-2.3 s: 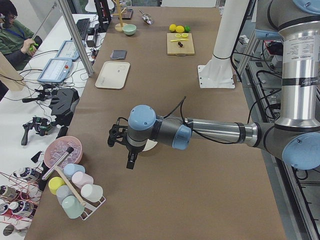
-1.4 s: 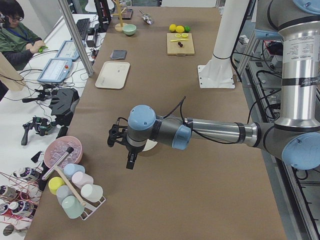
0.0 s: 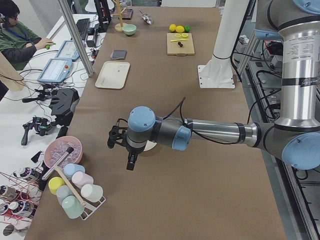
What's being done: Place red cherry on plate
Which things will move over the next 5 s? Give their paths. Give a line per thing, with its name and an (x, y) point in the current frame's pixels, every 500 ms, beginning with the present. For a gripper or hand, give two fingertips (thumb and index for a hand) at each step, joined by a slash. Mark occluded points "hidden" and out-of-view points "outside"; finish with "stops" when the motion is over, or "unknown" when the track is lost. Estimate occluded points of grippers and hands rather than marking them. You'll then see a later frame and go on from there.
human hand on the left: (50, 41)/(54, 43) (43, 40)/(46, 44) (36, 39)/(38, 44) stops
human hand on the right: (30, 44)/(26, 48) (30, 47)/(28, 52) (30, 50)/(29, 56) stops
robot's left gripper: (130, 166)/(135, 148) (130, 166)/(135, 148) (130, 166)/(135, 148) (128, 164)/(133, 147) (124, 162)/(129, 144) (124, 156)/(128, 139) (130, 150)/(134, 134) (136, 153)/(141, 139) (142, 155)/(146, 141) (144, 154)/(147, 145) (145, 153)/(147, 147)

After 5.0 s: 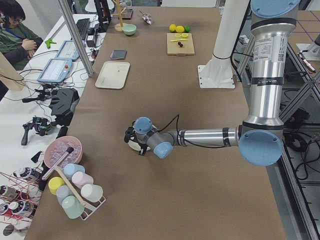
round cream plate: (142, 140) (141, 133) (140, 127) (139, 117) (136, 81) (147, 73) (156, 68) (158, 70) (160, 71) stops
robot's left gripper: (145, 153)/(147, 147) (145, 152)/(146, 150) (142, 148)/(143, 147) (132, 131)/(132, 131) (135, 94)/(135, 93) (151, 76)/(150, 76) (160, 79)/(160, 78) (163, 81)/(163, 81) (158, 82)/(157, 74) (151, 82)/(150, 71) (146, 82)/(146, 71)
robot's right gripper: (161, 4)/(161, 1) (161, 4)/(161, 1) (161, 4)/(161, 1) (161, 4)/(161, 0) (160, 4)/(161, 0) (160, 4)/(161, 0) (159, 4)/(160, 1) (160, 8)/(161, 6) (163, 13)/(163, 10) (164, 22)/(164, 19) (169, 34)/(170, 30)

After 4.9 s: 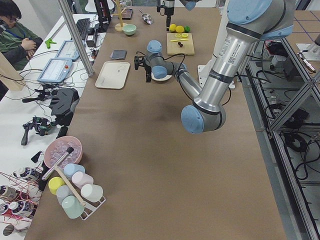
pair of dark red cherries: (180, 44) (180, 44) (180, 44) (180, 44) (180, 44) (180, 44) (180, 44) (179, 43) (177, 41) (170, 49) (163, 56)
robot's left gripper: (147, 82)/(147, 71) (145, 82)/(145, 71) (143, 82)/(143, 71) (142, 83)/(142, 72) (143, 83)/(142, 72) (143, 83)/(143, 72) (143, 83)/(143, 72) (143, 83)/(143, 72) (143, 83)/(143, 72) (143, 83)/(143, 72) (135, 88)/(137, 78)
robot's right gripper: (167, 31)/(168, 27) (171, 38)/(173, 34) (174, 41)/(178, 36) (177, 45)/(181, 39) (177, 45)/(180, 40) (177, 44)/(180, 41) (178, 45)/(180, 41) (179, 46)/(181, 43) (176, 42)/(177, 41) (171, 41)/(172, 40) (163, 50)/(164, 49)

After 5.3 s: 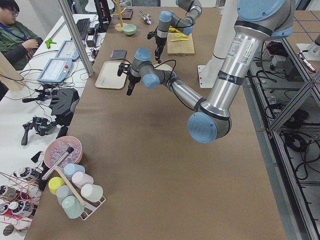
pair of dark red cherries: (158, 61) hidden hidden (161, 73) stops
green-handled reacher tool: (58, 30) (58, 30) (58, 30) (54, 21) (37, 6) (26, 3) (19, 4) (14, 5) stops
human hand on the left: (36, 41)/(38, 46) (42, 40)/(45, 44) (49, 40)/(52, 43) (41, 25)/(43, 28) outside outside outside (20, 12)/(24, 16) (18, 11)/(23, 15) stops
human hand on the right: (29, 51)/(29, 58) (26, 52)/(28, 57) (24, 52)/(27, 57) (23, 49)/(26, 56) (21, 46)/(21, 52) (21, 36)/(21, 39) (23, 22)/(22, 22) (24, 16)/(22, 13) stops
robot's left gripper: (130, 93)/(133, 83) (127, 97)/(130, 86) (126, 97)/(129, 86) (123, 98)/(127, 88) (118, 118)/(124, 106) (118, 141)/(125, 128) (126, 152)/(131, 137) (129, 162)/(134, 145) (131, 165)/(135, 147) stops
robot's right gripper: (158, 58)/(159, 57) (157, 69)/(158, 68) (158, 71)/(160, 68) (155, 56)/(159, 51) (155, 32)/(157, 27) (157, 16)/(157, 12) (158, 6)/(157, 2) (162, 1)/outside stops

